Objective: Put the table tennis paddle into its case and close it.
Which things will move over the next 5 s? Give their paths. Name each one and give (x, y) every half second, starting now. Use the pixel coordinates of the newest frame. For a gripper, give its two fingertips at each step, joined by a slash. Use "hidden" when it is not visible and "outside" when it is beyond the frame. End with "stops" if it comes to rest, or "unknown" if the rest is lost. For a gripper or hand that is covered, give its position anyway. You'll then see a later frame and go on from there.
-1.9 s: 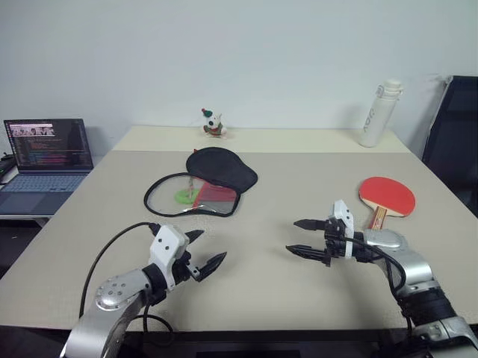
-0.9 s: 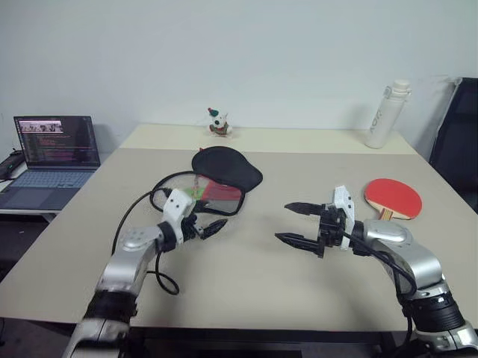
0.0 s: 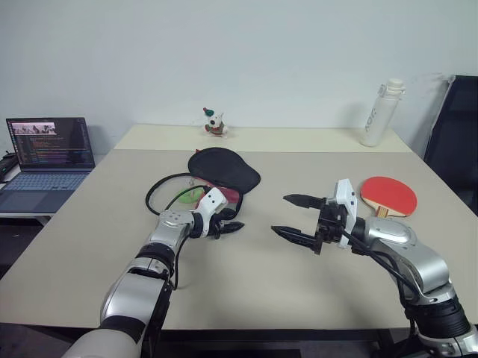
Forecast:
red and black paddle case: (205, 183) (215, 189) (237, 225) (236, 224) (237, 223) (237, 223) (237, 223) (236, 223) (234, 223) (232, 222) (248, 212)
green zipper charm: (189, 196) (193, 195) (207, 198) (209, 198) (210, 198) (210, 198) (210, 198) (209, 198) (207, 198) (205, 198) (216, 194)
left gripper: (237, 212)/(245, 225) (243, 221)/(246, 223) (228, 271)/(230, 274) (219, 265)/(220, 272) (208, 233)/(213, 256) (191, 218)/(205, 234) (189, 217)/(204, 232) (187, 214)/(202, 229) (184, 209)/(199, 223) (181, 203)/(196, 218) (194, 205)/(208, 221)
right gripper: (283, 197)/(271, 227) (289, 187)/(276, 216) (303, 185)/(291, 213) (300, 191)/(287, 215) (299, 202)/(284, 218) (302, 206)/(284, 214) (298, 201)/(280, 209) (300, 200)/(283, 207) (287, 207)/(274, 209) (275, 213)/(265, 212) (289, 206)/(287, 205)

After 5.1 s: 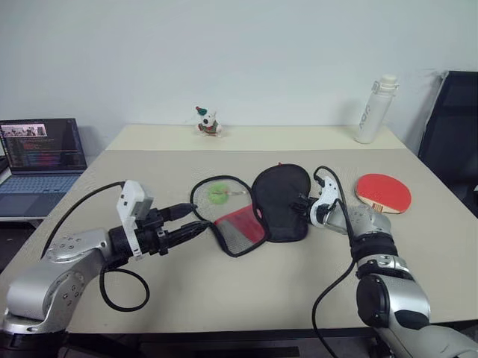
red table tennis paddle: (385, 200) (385, 200) (384, 199) (382, 199) (379, 197) (375, 196) (362, 192) (332, 186) (301, 180) (301, 187) (301, 194)
red and black paddle case: (252, 210) (271, 207) stops
green zipper charm: (218, 193) (236, 190) stops
left gripper: (197, 206)/(211, 222) (211, 206)/(223, 223) (219, 206)/(230, 225) (228, 206)/(237, 226) (233, 205)/(241, 227) (230, 207)/(239, 229) (228, 209)/(236, 230) (224, 211)/(233, 232) stops
right gripper: (294, 205)/(291, 204) (311, 204)/(308, 203) (341, 205)/(331, 205) (372, 207)/(353, 208) (388, 210)/(365, 212) (377, 213)/(362, 214) (365, 210)/(359, 211) (337, 207)/(331, 207) (310, 203)/(304, 204) (309, 210)/(303, 211) (310, 216)/(304, 217)

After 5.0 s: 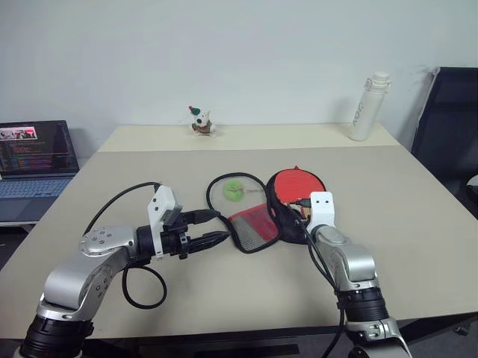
red table tennis paddle: (301, 194) (300, 196) (300, 196) (305, 198) (307, 198) (307, 198) (302, 198) (307, 198) (301, 198) (294, 198) (278, 205)
red and black paddle case: (271, 209) (271, 209) (271, 209) (271, 209) (277, 210) (302, 200) (301, 205) (305, 206) (299, 205) (294, 204) (278, 213)
left gripper: (221, 213)/(230, 233) (215, 213)/(226, 232) (208, 213)/(220, 231) (213, 219)/(214, 220) (229, 215)/(229, 217) (285, 179)/(286, 181) (282, 182)/(283, 184) (238, 192)/(238, 194) (227, 203)/(228, 205) (218, 212)/(219, 213) (210, 232)/(210, 234)
right gripper: (310, 216)/(304, 217) (304, 206)/(287, 214) (294, 192)/(269, 207) (297, 194)/(281, 216) (313, 201)/(297, 224) (355, 197)/(338, 216) (346, 192)/(326, 206) (338, 210)/(317, 215) (324, 213)/(311, 216) (307, 214)/(303, 216) (286, 222)/(284, 225)

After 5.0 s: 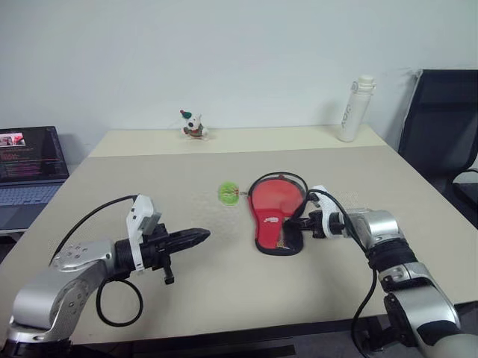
red table tennis paddle: (278, 205) (270, 231) (276, 243) (283, 246) stops
red and black paddle case: (278, 213) (270, 242) (278, 257) (285, 262) stops
green zipper charm: (229, 193) (231, 201) (235, 209) (239, 212) (239, 212) (239, 212) (239, 212) (241, 211) (244, 212) (241, 210) (235, 199)
left gripper: (210, 232)/(210, 234) (209, 275)/(210, 278) (211, 281)/(211, 284) (211, 283)/(211, 285) (211, 283)/(211, 286) (209, 278)/(210, 281) (206, 249)/(211, 256) (219, 224)/(230, 235) (234, 207)/(249, 222) (243, 217)/(245, 219) (237, 205)/(239, 208)
right gripper: (286, 222)/(284, 225) (279, 253)/(277, 256) (290, 267)/(289, 270) (299, 273)/(298, 276) (305, 269)/(301, 277) (310, 247)/(296, 269) (269, 217)/(254, 237) (269, 222)/(252, 242) (268, 227)/(250, 246) (273, 227)/(255, 244) (272, 230)/(252, 248)

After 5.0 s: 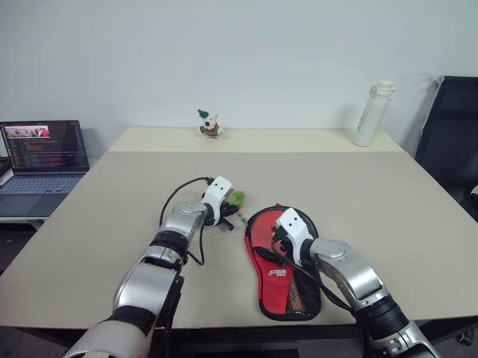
red table tennis paddle: (282, 247) (282, 247) (282, 247) (282, 247) (282, 247) (282, 247) (283, 247) (285, 247) (286, 247) (288, 248) (293, 249)
red and black paddle case: (284, 263) (284, 263) (284, 263) (284, 263) (284, 263) (284, 263) (284, 263) (287, 263) (287, 263) (289, 263) (294, 265)
green zipper charm: (235, 199) (270, 175) (294, 186) (314, 199) (302, 218) (303, 217) (303, 217) (304, 217) (305, 214) (317, 202) (337, 221)
left gripper: (237, 205)/(239, 208) (269, 179)/(271, 182) (294, 189)/(296, 192) (315, 201)/(317, 204) (292, 181)/(307, 196) (269, 183)/(282, 204) (272, 222)/(281, 246) (276, 223)/(285, 247) (276, 224)/(287, 248) (281, 227)/(289, 253) (286, 231)/(294, 257)
right gripper: (272, 230)/(252, 248) (271, 236)/(252, 254) (269, 241)/(250, 260) (265, 245)/(246, 263) (263, 241)/(246, 262) (276, 230)/(262, 255) (307, 203)/(290, 221) (301, 210)/(286, 225) (303, 213)/(297, 220) (315, 202)/(312, 206) (336, 223)/(333, 226)

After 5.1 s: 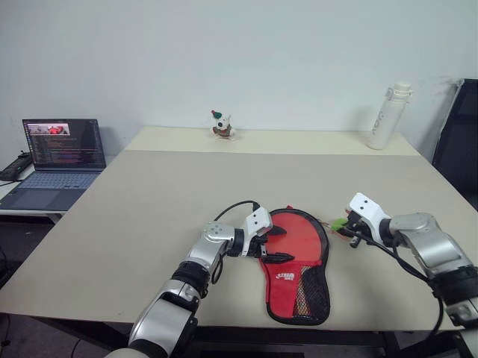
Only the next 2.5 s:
red table tennis paddle: (294, 249) (298, 251) (304, 252) (303, 252) (300, 252) (297, 251)
red and black paddle case: (295, 265) (299, 266) (304, 268) (304, 268) (301, 267) (298, 266)
green zipper charm: (341, 225) (353, 267) (365, 316) (355, 347) (341, 348) (328, 348)
left gripper: (287, 232)/(295, 258) (292, 234)/(300, 259) (297, 235)/(305, 259) (284, 231)/(294, 255) (261, 223)/(273, 248) (238, 216)/(251, 240)
right gripper: (341, 227)/(337, 230) (354, 268)/(349, 274) (367, 316)/(362, 327) (356, 320)/(353, 330) (340, 273)/(336, 286) (324, 227)/(319, 242)

